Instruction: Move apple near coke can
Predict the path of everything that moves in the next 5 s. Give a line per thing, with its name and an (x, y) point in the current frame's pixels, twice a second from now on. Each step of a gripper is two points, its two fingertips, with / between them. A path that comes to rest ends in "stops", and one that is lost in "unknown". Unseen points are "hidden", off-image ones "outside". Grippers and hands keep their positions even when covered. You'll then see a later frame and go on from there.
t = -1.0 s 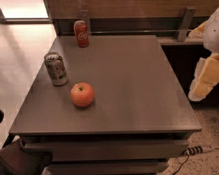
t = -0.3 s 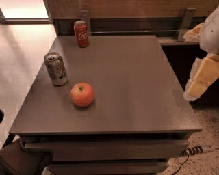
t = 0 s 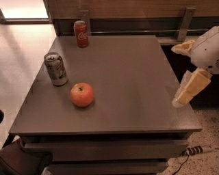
red apple: (82, 95) (82, 95) (82, 95) (82, 95) (82, 95) (82, 95) (82, 95) (82, 95) (82, 95) (80, 96) (77, 97)
robot gripper with yellow fingers: (175, 104)/(172, 49) (152, 112)/(151, 59) (131, 113)/(136, 60) (124, 113)/(131, 59) (111, 116)/(120, 62) (98, 119)/(108, 67) (88, 121)/(99, 71) (78, 122)/(91, 74) (71, 119)/(83, 78) (70, 116)/(79, 82) (68, 112)/(75, 86)

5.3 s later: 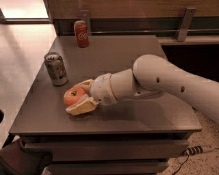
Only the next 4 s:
red apple: (76, 98) (78, 93) (87, 80) (98, 62) (103, 49) (105, 39) (108, 40) (107, 44) (107, 45)
robot gripper with yellow fingers: (67, 110)/(73, 88) (70, 104)/(76, 83) (79, 89)/(84, 70) (91, 69)/(96, 53) (95, 55)/(100, 42) (96, 44)/(102, 33) (100, 43)/(106, 33) (98, 47)/(104, 37) (99, 48)/(105, 39)

